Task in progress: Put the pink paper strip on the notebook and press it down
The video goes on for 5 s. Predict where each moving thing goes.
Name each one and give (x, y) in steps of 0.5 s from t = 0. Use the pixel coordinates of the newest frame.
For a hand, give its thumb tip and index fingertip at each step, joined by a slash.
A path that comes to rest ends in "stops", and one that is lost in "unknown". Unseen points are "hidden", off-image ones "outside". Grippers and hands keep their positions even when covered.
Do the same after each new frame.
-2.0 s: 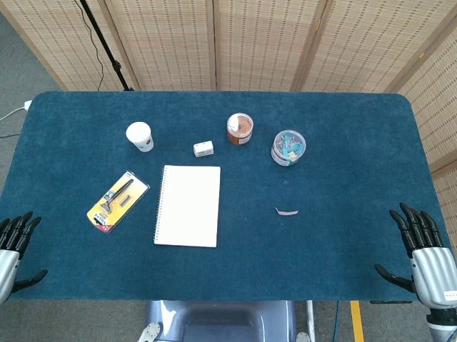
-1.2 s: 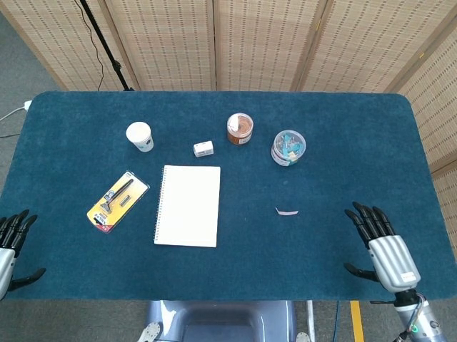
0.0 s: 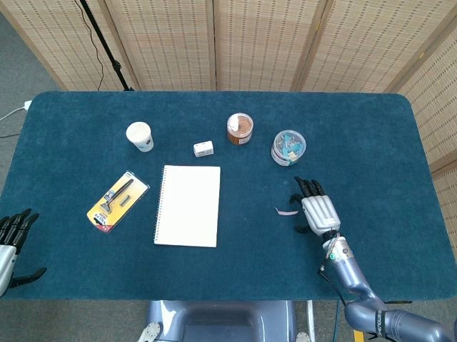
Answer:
pink paper strip: (287, 212) (287, 212) (287, 212) (287, 212) (287, 212) (283, 211) (272, 207) (233, 204) (201, 220) (197, 217) (201, 209)
right robot hand: (295, 228)/(290, 202) (297, 220)/(295, 204) (293, 216)/(291, 206) (292, 215)/(290, 208) (290, 215)/(290, 210) (286, 213)/(286, 209) (277, 209)/(276, 205) (241, 204)/(239, 199) (206, 219)/(203, 214) (201, 217)/(198, 212) (202, 211)/(199, 205)

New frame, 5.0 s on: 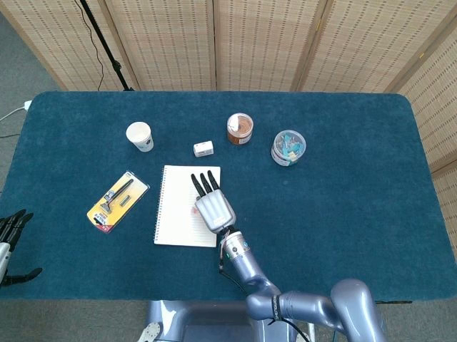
left robot hand: (41, 269)/(33, 213) (41, 270)/(32, 214) (43, 263)/(35, 207) (54, 242)/(50, 186) (90, 237)/(101, 183) (126, 239)/(144, 188) (149, 238)/(167, 192) (172, 234)/(188, 196) (184, 236)/(199, 200) (186, 245)/(203, 209) (180, 250)/(199, 213)
right robot hand: (202, 211)/(199, 205) (201, 211)/(189, 190) (227, 205)/(211, 171) (292, 204)/(277, 159) (353, 240)/(355, 188) (364, 248)/(375, 194) (365, 247)/(375, 193) (367, 246)/(379, 192) (369, 247)/(384, 191) stops

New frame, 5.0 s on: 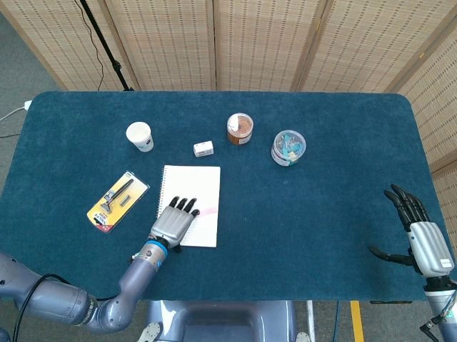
pink paper strip: (206, 212) (206, 212) (202, 212) stops

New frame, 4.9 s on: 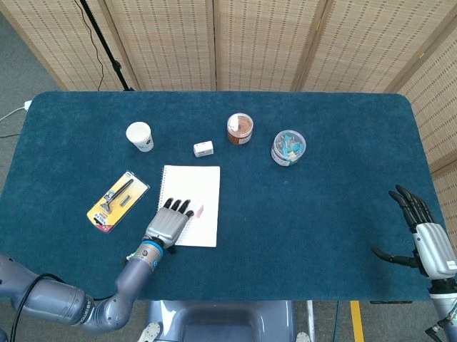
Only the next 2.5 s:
left robot hand: (174, 252)/(193, 214) (177, 252)/(196, 214) (179, 251)/(197, 213) (178, 248)/(196, 210) (168, 239)/(186, 195) (131, 233)/(142, 182)

